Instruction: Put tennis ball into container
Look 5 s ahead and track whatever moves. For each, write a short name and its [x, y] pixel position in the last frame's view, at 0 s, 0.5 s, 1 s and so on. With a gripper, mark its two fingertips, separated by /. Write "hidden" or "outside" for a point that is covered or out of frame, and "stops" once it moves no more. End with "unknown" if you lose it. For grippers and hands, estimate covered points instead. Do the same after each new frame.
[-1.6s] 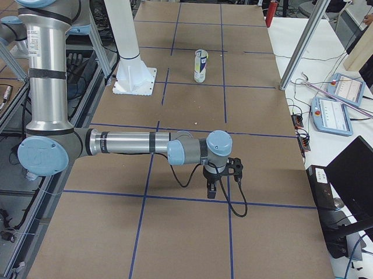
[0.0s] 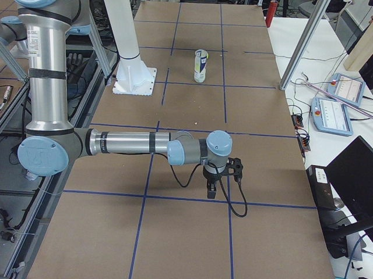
yellow tennis ball: [204, 55] [204, 55] [204, 55] [204, 55] [204, 55] [204, 55] [204, 55] [204, 55] [204, 55] [203, 55] [205, 38]
left gripper: outside outside outside [217, 30]/[213, 24] [213, 39]/[210, 34] [210, 50]/[207, 44] [208, 53]/[206, 47] [208, 55]/[205, 49] [207, 57]/[204, 52] [205, 56]/[203, 52] [207, 39]/[204, 35]

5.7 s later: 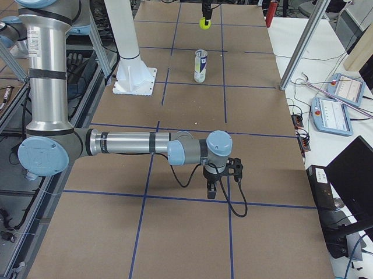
yellow tennis ball: [205, 23] [203, 35] [202, 44] [202, 50] [201, 56] stops
left gripper: [206, 25]/[204, 21] [205, 36]/[203, 32] [205, 44]/[201, 40] [205, 45]/[201, 40] [205, 46]/[201, 40] [211, 36]/[207, 31] [216, 26]/[214, 21] [219, 21]/[217, 16] outside outside outside

